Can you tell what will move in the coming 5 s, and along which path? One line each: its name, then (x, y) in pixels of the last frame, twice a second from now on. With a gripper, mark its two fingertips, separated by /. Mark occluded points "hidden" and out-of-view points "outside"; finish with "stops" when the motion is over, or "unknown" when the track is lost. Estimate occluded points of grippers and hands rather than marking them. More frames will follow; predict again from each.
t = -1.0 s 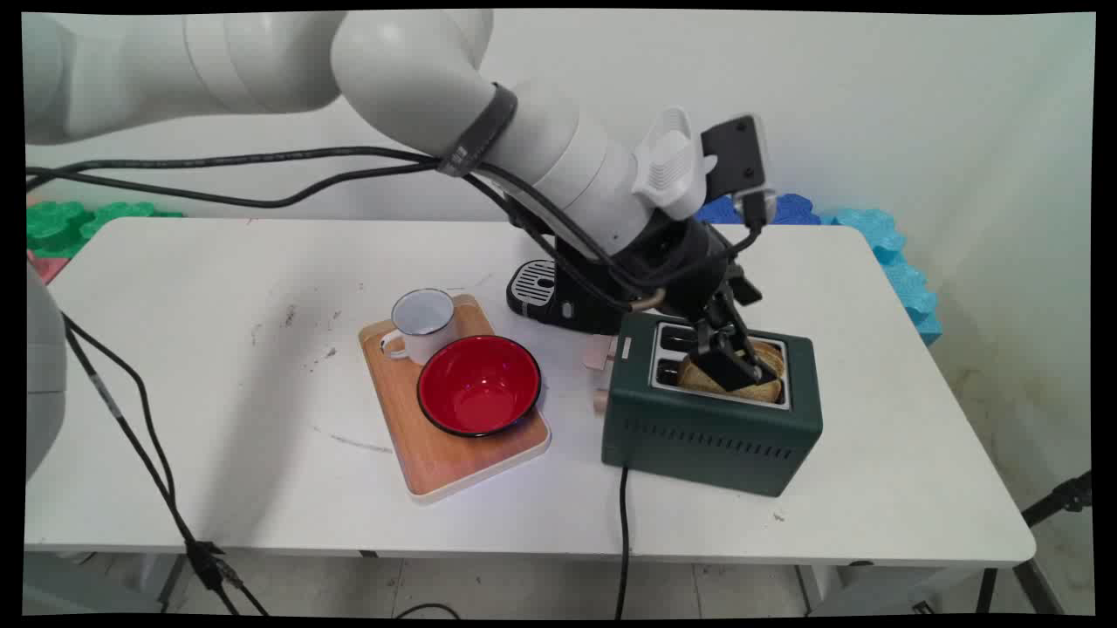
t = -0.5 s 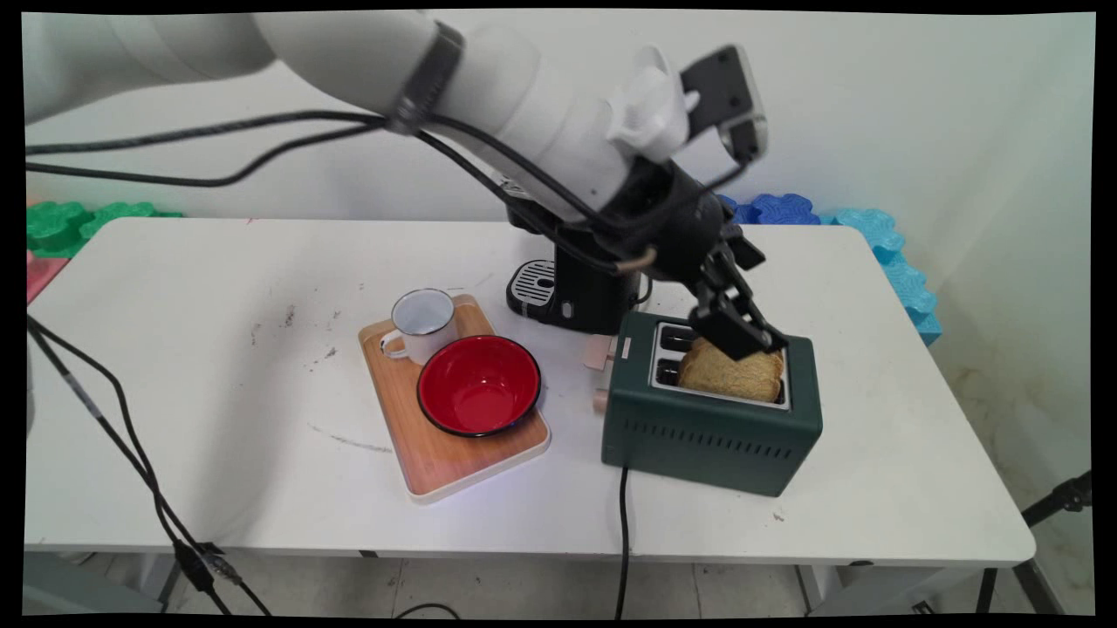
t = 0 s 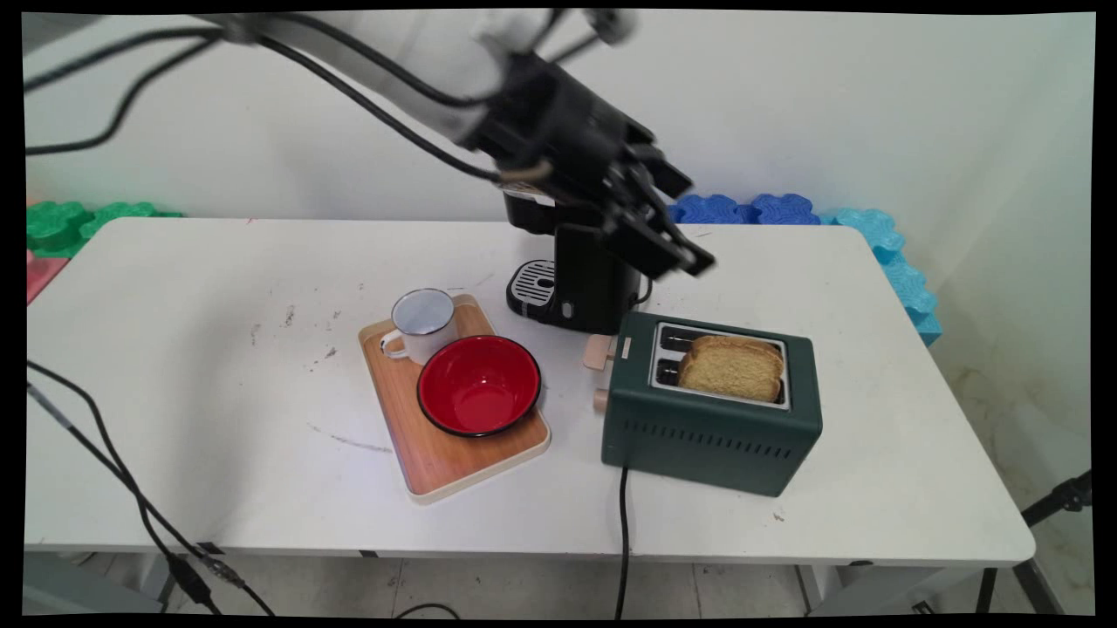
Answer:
robot gripper: (710, 263)/(688, 183) (581, 245)/(566, 173) (465, 271)/(459, 201) (402, 303)/(404, 233) (372, 325)/(380, 254) (382, 322)/(393, 250) (437, 292)/(448, 217) (491, 279)/(503, 203) (545, 286)/(556, 211) (584, 293)/(594, 230) (594, 299)/(602, 270)

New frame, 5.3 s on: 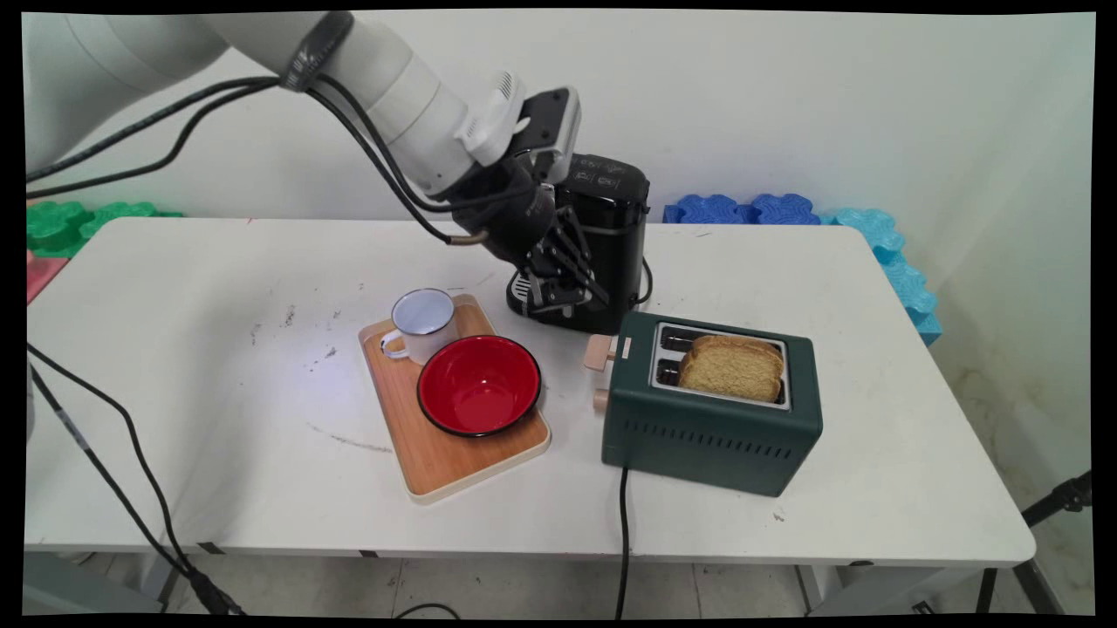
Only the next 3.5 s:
beige toaster lever: (597, 352) (597, 354) (597, 355) (597, 356) (597, 364) (596, 370) (596, 375) (595, 379)
robot gripper: (600, 304)/(607, 297) (600, 320)/(607, 313) (600, 337)/(606, 330) (600, 353)/(606, 346) (600, 360)/(606, 353) (598, 365)/(604, 359) stops

